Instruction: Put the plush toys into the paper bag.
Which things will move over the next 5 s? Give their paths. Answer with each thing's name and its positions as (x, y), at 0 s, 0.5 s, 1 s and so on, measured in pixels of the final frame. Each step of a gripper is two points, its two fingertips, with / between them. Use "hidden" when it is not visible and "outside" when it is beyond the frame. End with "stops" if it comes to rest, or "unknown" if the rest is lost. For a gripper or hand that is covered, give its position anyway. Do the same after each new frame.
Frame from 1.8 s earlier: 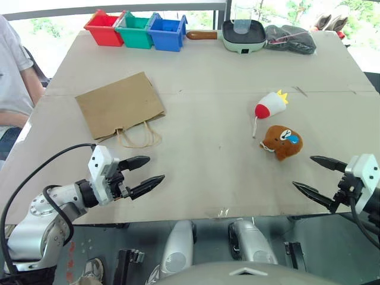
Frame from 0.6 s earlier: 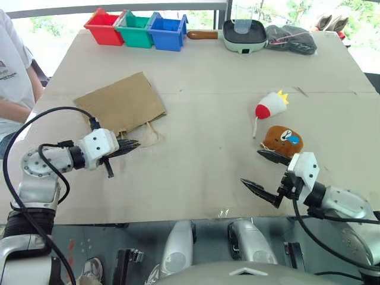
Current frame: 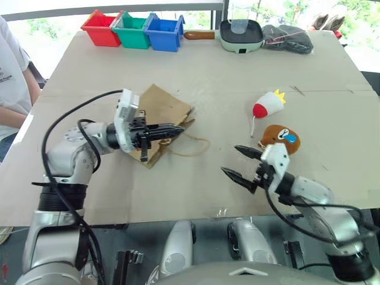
brown paper bag: (154, 125) (184, 131) (182, 128) (181, 126) (181, 124) (181, 124) (175, 126) (169, 128) (172, 130) (188, 130) (193, 130)
brown bear plush: (283, 142) (283, 142) (283, 142) (283, 142) (283, 142) (275, 141) (236, 136) (197, 131) hidden (203, 126) (204, 128)
white, red and yellow plush: (269, 104) (268, 104) (265, 104) (266, 105) (267, 104) (269, 103) (268, 103) (266, 103) (267, 103) (266, 103) (250, 106)
left gripper: (182, 126)/(185, 129) (214, 117)/(217, 119) (195, 76)/(197, 78) (187, 56)/(189, 58) (196, 73)/(198, 75) (203, 89)/(205, 90) (205, 89)/(208, 91) (207, 89)/(210, 91) (200, 85)/(203, 88) (187, 70)/(190, 72) (175, 69)/(179, 72)
right gripper: (235, 147)/(221, 168) (198, 137)/(193, 146) (182, 135)/(179, 140) (178, 132)/(175, 137) (220, 121)/(211, 131) (265, 119)/(250, 132) (228, 119)/(217, 130) (190, 119)/(185, 129) (195, 113)/(188, 124) (247, 93)/(237, 106) (250, 94)/(241, 104)

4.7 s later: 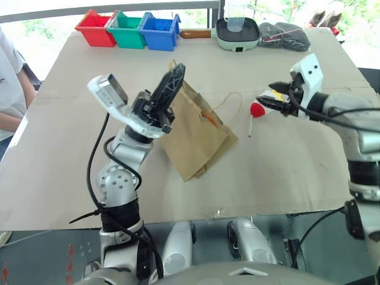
brown paper bag: (195, 130) (193, 131) (190, 132) (185, 139) (183, 140) (182, 141) (190, 134) (213, 115) (232, 99) (223, 97) (214, 93)
brown bear plush: (203, 126) (204, 129) (205, 132) hidden hidden (197, 142) (205, 135) (224, 118) (240, 104) (232, 100) (222, 93)
white, red and yellow plush: (266, 103) (239, 108) (211, 113) (196, 125) (193, 127) (190, 129) (196, 124) (211, 109) (223, 97) (213, 95) (206, 90)
left gripper: (181, 64)/(185, 66) (171, 73)/(175, 75) (161, 82)/(164, 85) (152, 93)/(156, 95) (143, 97)/(147, 99) (134, 101)/(138, 103) (140, 98)/(144, 101) (163, 87)/(169, 92) (175, 72)/(186, 81) (163, 88)/(179, 97) (194, 112)/(212, 126)
right gripper: (268, 85)/(256, 98) (238, 99)/(231, 109) (209, 113)/(206, 119) (198, 129)/(198, 132) (205, 128)/(205, 130) (213, 127)/(212, 128) (218, 115)/(215, 118) (232, 95)/(226, 101) (252, 76)/(238, 89) (274, 100)/(257, 121) (221, 110)/(220, 113)

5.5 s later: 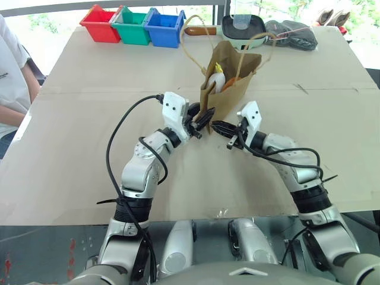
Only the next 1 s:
brown paper bag: (226, 84) (233, 99) (239, 115)
white, red and yellow plush: (216, 81) (226, 94) (236, 107)
left gripper: (203, 104)/(215, 107) (203, 108)/(211, 116) (203, 112)/(207, 125)
right gripper: (212, 122)/(210, 125) (260, 129)/(247, 142) (308, 137)/(284, 159)

